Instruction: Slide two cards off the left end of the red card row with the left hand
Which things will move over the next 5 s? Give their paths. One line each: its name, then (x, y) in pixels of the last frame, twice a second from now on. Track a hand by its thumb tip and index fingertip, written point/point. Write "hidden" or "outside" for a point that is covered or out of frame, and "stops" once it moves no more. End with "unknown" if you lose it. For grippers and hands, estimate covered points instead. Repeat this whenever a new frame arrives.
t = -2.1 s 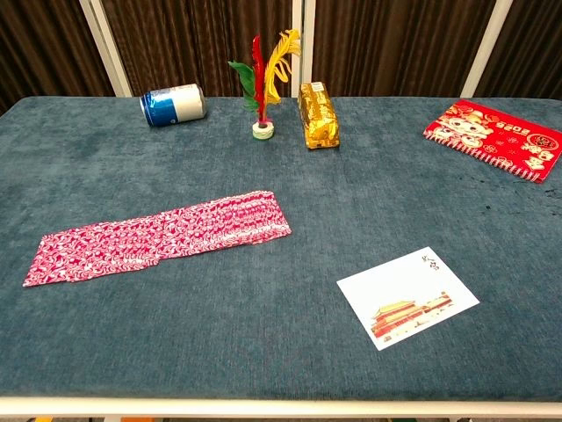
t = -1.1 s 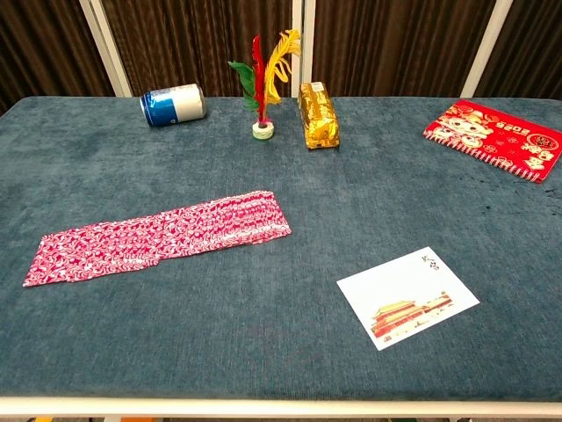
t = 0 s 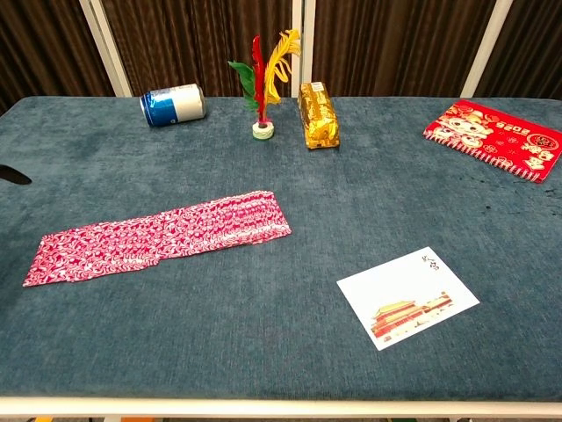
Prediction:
red patterned playing card: (53, 257) (53, 257) (53, 257) (52, 255) (47, 246) (47, 246) (49, 240) (46, 236) (44, 235) (38, 236) (38, 236)
left robot hand: (0, 211)/(30, 182) (0, 264)/(62, 238) (0, 271)/(58, 246) (0, 274)/(52, 249) (0, 260)/(38, 233) (0, 268)/(47, 244) (0, 261)/(48, 236) (0, 249)/(40, 224) (0, 239)/(42, 214) (0, 234)/(46, 209) (0, 262)/(43, 239)

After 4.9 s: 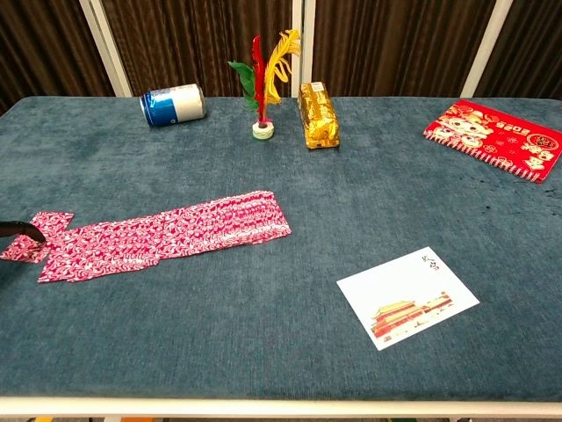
red patterned playing card: (38, 236) (38, 234) (40, 228) (46, 220) (59, 204) (70, 190) stops
red patterned playing card: (68, 253) (68, 253) (68, 253) (68, 253) (68, 253) (68, 253) (68, 253) (68, 253) (66, 251) (42, 251) (10, 238)
left robot hand: (0, 265)/(45, 241) (0, 255)/(40, 231) (0, 249)/(44, 224) (0, 243)/(51, 217) (0, 233)/(62, 202) (4, 218)/(68, 184) (0, 238)/(67, 204) (0, 280)/(68, 246) (1, 287)/(74, 249) (0, 278)/(51, 251) (0, 264)/(14, 236)

